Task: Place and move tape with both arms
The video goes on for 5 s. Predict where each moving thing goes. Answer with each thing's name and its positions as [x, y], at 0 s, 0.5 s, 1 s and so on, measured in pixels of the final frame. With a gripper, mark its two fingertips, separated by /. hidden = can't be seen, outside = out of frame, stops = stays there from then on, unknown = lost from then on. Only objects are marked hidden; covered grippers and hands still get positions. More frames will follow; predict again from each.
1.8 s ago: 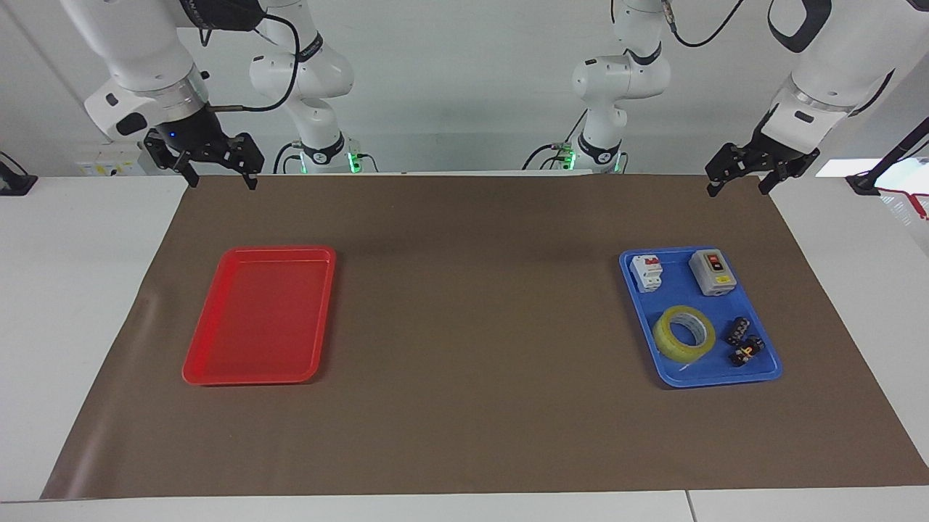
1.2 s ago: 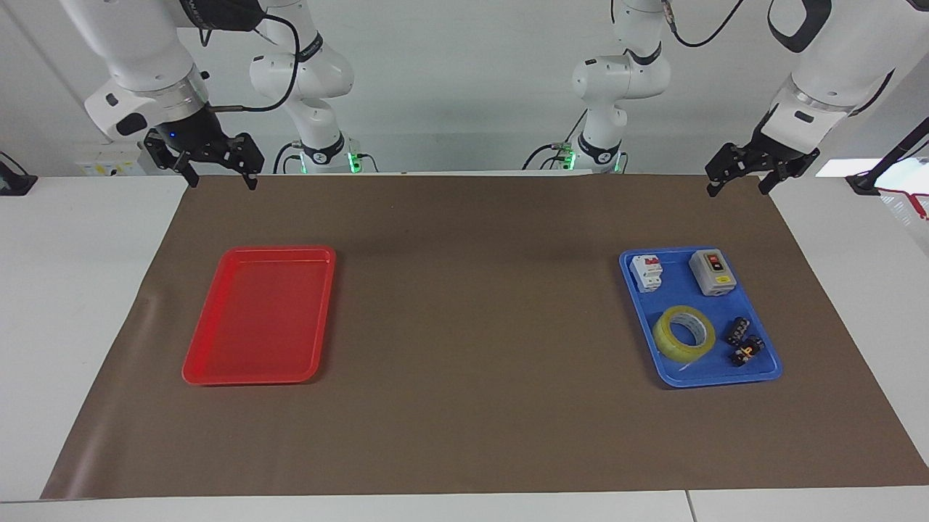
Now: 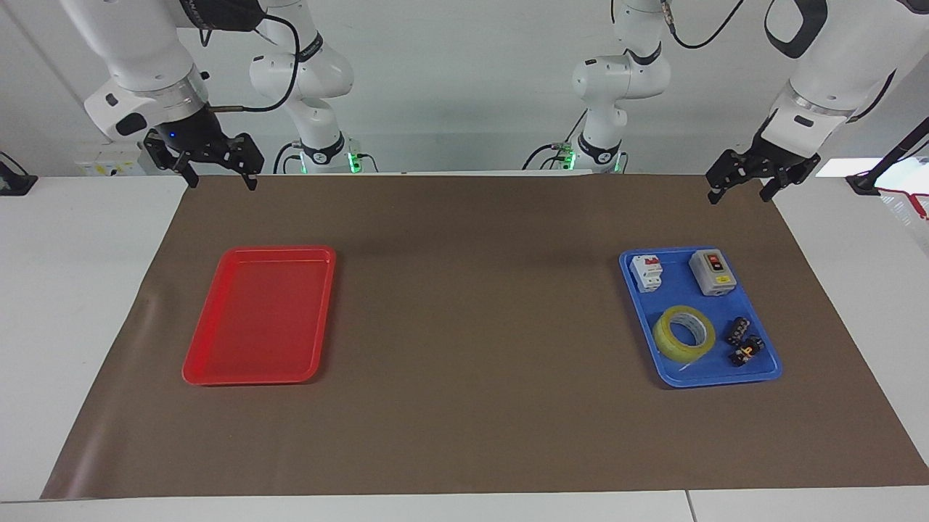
yellow tape roll: [684, 334] [684, 334] [684, 334] [684, 334] [684, 335] [683, 330] [672, 310] [575, 308] [499, 310] [477, 312] [473, 313]
robot's left gripper: [716, 200]/[764, 197] [701, 261]/[745, 258] [699, 315]/[740, 311] [699, 336]/[737, 331] [690, 341]/[714, 338] [697, 337]/[706, 336] [689, 311]/[698, 310] [583, 307]/[592, 305] [508, 310]/[516, 308] [477, 312]/[496, 307] [482, 312]/[519, 302]

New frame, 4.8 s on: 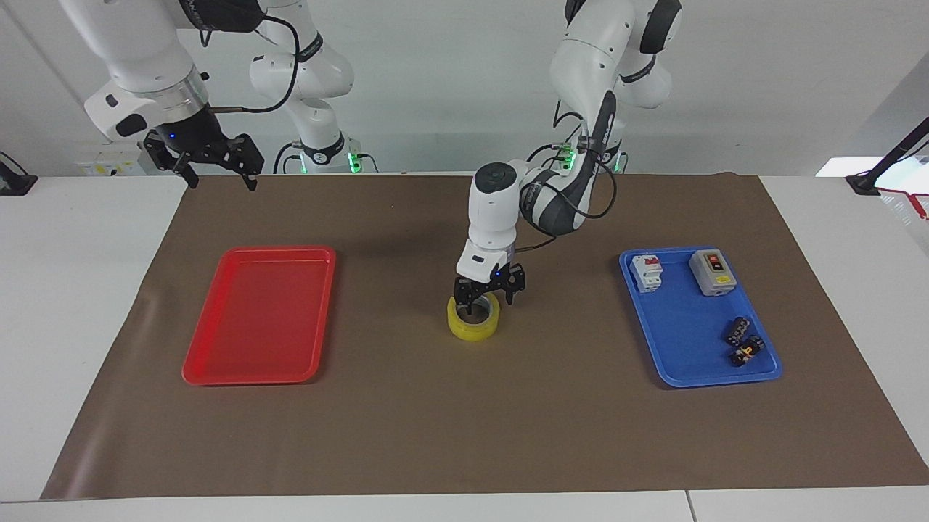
yellow tape roll: [473, 313] [473, 313] [473, 313] [473, 313] [473, 313] [473, 310] [472, 308] [458, 299] [390, 289] [299, 286] [277, 296]
robot's left gripper: [469, 311]/[506, 302] [535, 308]/[575, 297] [625, 278]/[667, 272] [688, 243]/[733, 239] [710, 223]/[755, 217] [704, 207]/[748, 201] [713, 205]/[759, 200] stops
robot's right gripper: [196, 183]/[251, 186] [196, 183]/[251, 186] [243, 200]/[296, 196] [376, 270]/[422, 261] [430, 303]/[471, 296] [438, 314]/[475, 302] [446, 315]/[470, 307] [438, 312]/[448, 309] [360, 292]/[371, 290] [268, 299]/[280, 295] [250, 311]/[260, 307]

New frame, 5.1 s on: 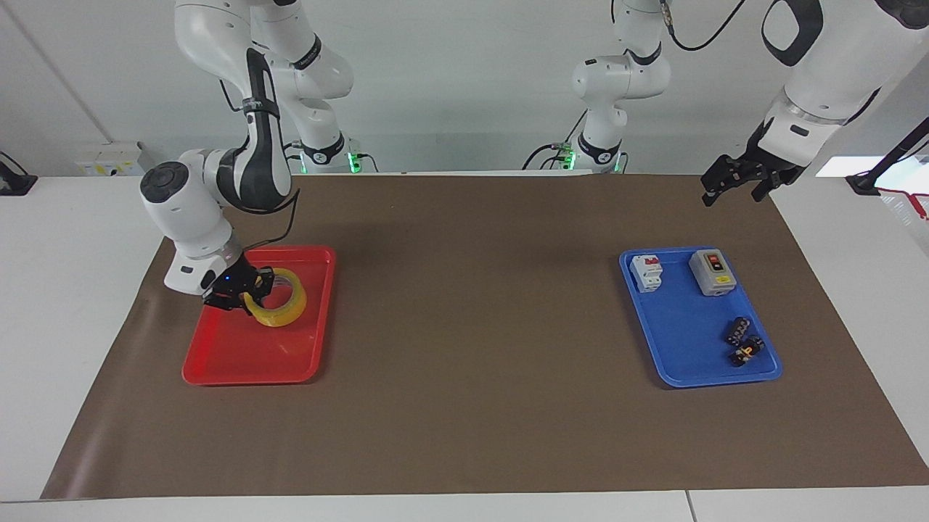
robot's right gripper: [250, 313]/[260, 309] [247, 319]/[257, 314] [235, 321]/[261, 310] [222, 292]/[272, 284] [206, 228]/[260, 232] [188, 187]/[242, 194] [196, 190]/[248, 197] [194, 190]/[246, 198] [186, 186]/[238, 194] [197, 187]/[250, 193] [196, 184]/[249, 190]

